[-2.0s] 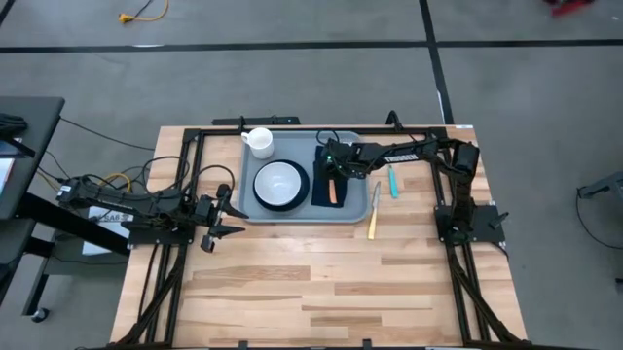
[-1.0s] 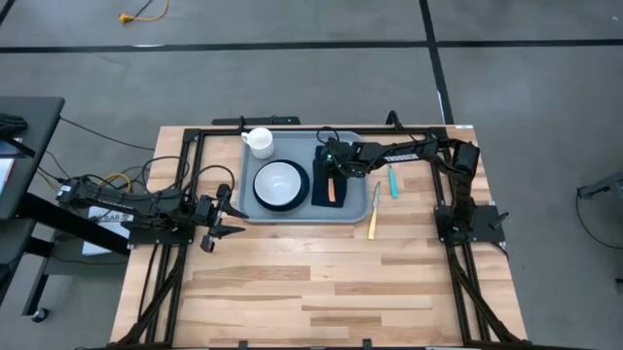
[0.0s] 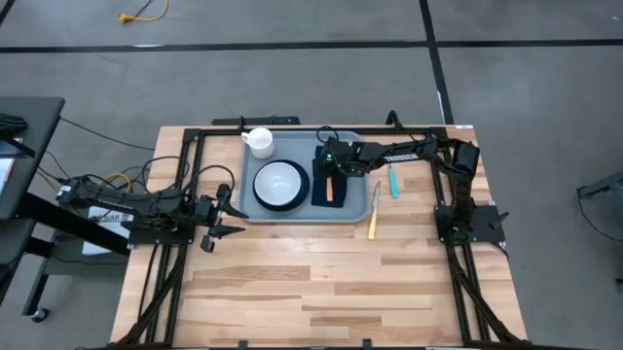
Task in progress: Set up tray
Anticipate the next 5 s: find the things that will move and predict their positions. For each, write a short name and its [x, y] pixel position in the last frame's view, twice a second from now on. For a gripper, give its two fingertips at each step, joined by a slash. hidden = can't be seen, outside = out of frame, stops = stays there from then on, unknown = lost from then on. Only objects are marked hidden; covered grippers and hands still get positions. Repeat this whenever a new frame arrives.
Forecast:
teal-handled spoon: [391, 173] [391, 173] [391, 173] [391, 173] [391, 173] [391, 173] [392, 173] [393, 173] [386, 172] [358, 167] [330, 162]
robot's right gripper: [326, 173]/[331, 173] [324, 170]/[334, 170] [363, 168]/[372, 167] [377, 173]/[385, 169] [387, 176]/[396, 172] [388, 172]/[397, 169] [384, 168]/[393, 164] [388, 177]/[397, 174] [388, 174]/[390, 174] [361, 159]/[363, 159] [322, 159]/[323, 159]

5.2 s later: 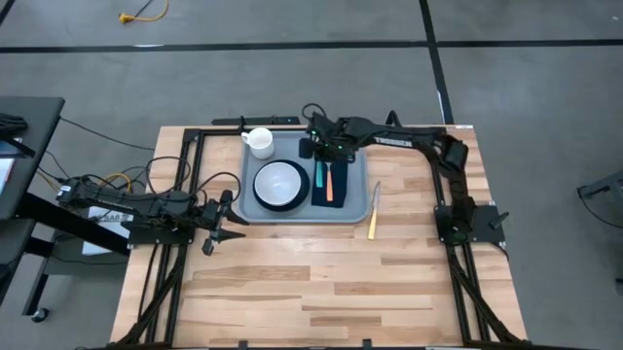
teal-handled spoon: [319, 160] [321, 165] [320, 166] [321, 168] [319, 171] stops
robot's right gripper: [317, 159]/[319, 159] [318, 166]/[320, 166] [319, 166]/[320, 166] [319, 167]/[320, 167] [315, 171]/[317, 171] [316, 173]/[318, 173] [321, 175]/[323, 175] [319, 174]/[322, 174] [318, 174]/[321, 174] [316, 174]/[323, 174] [313, 170]/[323, 171]

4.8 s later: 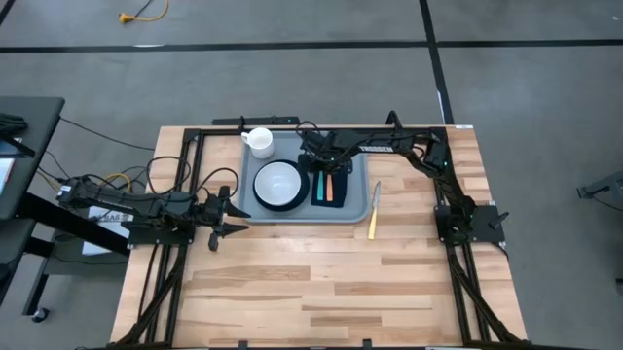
yellow-handled knife: [375, 210] [375, 210] [375, 210] [375, 210] [375, 210] [375, 210] [375, 210] [375, 210] [376, 210] [378, 209] [370, 197]
robot's right gripper: [315, 173]/[324, 173] [313, 171]/[323, 171] [348, 161]/[358, 161] [375, 189]/[384, 186] [392, 211]/[400, 211] [379, 212]/[387, 213] [370, 211]/[379, 212] [370, 213]/[380, 214] [374, 214]/[383, 215] [381, 214]/[383, 215] [379, 212]/[381, 212]

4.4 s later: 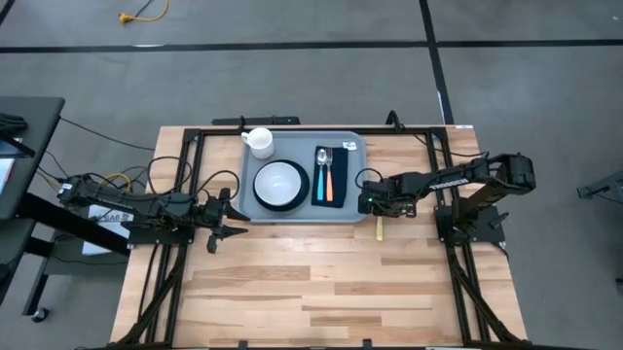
yellow-handled knife: [380, 211] [371, 199] [363, 188] [354, 176] [341, 171] [337, 172] stops
robot's left gripper: [250, 221]/[249, 230] [250, 221]/[249, 230] [250, 221]/[249, 230] [250, 221]/[249, 230] [250, 221]/[248, 231] [250, 221]/[248, 231] [250, 221]/[248, 231] [250, 221]/[248, 231] [250, 218]/[248, 227] [242, 207]/[241, 216] [242, 206]/[242, 215]
robot's right gripper: [380, 215]/[384, 215] [381, 214]/[382, 214] [376, 199]/[377, 199] [355, 178]/[356, 178] [338, 172]/[339, 172] [335, 176]/[336, 176] [338, 177]/[342, 177] [337, 177]/[342, 177] [333, 163]/[336, 162] [353, 201]/[355, 197] [360, 204]/[360, 199]

